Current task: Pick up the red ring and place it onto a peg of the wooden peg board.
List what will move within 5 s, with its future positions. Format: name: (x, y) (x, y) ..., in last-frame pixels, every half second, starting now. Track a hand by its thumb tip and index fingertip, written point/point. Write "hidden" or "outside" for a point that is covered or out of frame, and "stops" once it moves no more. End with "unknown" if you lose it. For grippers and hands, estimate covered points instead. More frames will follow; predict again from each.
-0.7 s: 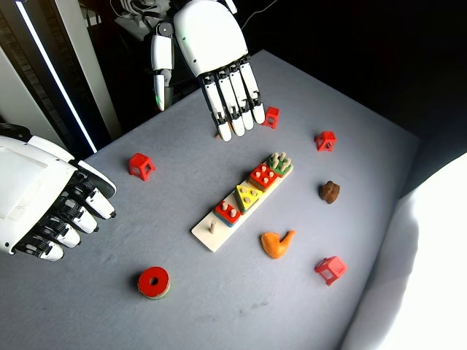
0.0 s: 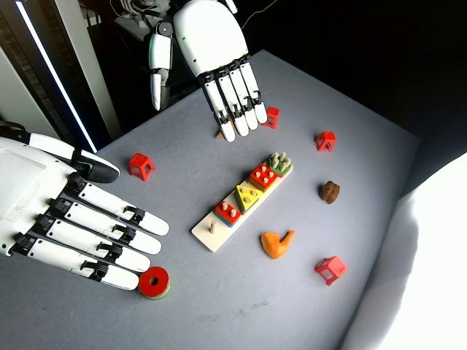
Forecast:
left robot hand: (117, 175)/(166, 230) (125, 213)/(172, 262) (134, 250)/(178, 294) (142, 269)/(185, 307) (146, 268)/(188, 300) (146, 274)/(181, 304) (147, 275)/(173, 303) (161, 271)/(189, 300) (195, 234)/(223, 258) (214, 211)/(242, 232) (210, 210)/(236, 229)
right robot hand: (158, 109)/(231, 140) (159, 109)/(231, 140) (160, 109)/(232, 140) (160, 109)/(232, 140) (160, 109)/(232, 140) (165, 110)/(237, 140) (177, 112)/(250, 138) (199, 116)/(269, 136) (205, 117)/(274, 136) (210, 119)/(278, 136) (212, 120)/(279, 138)

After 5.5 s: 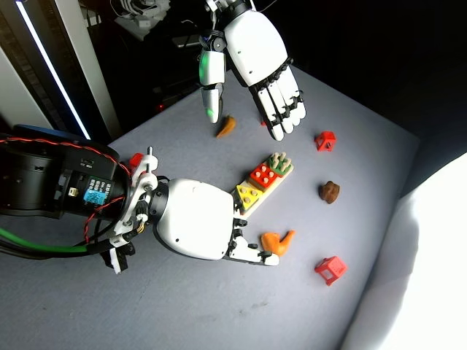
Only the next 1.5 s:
left robot hand: (207, 208)/(231, 226) (196, 199)/(237, 228) (185, 191)/(244, 230) (176, 184)/(249, 232)

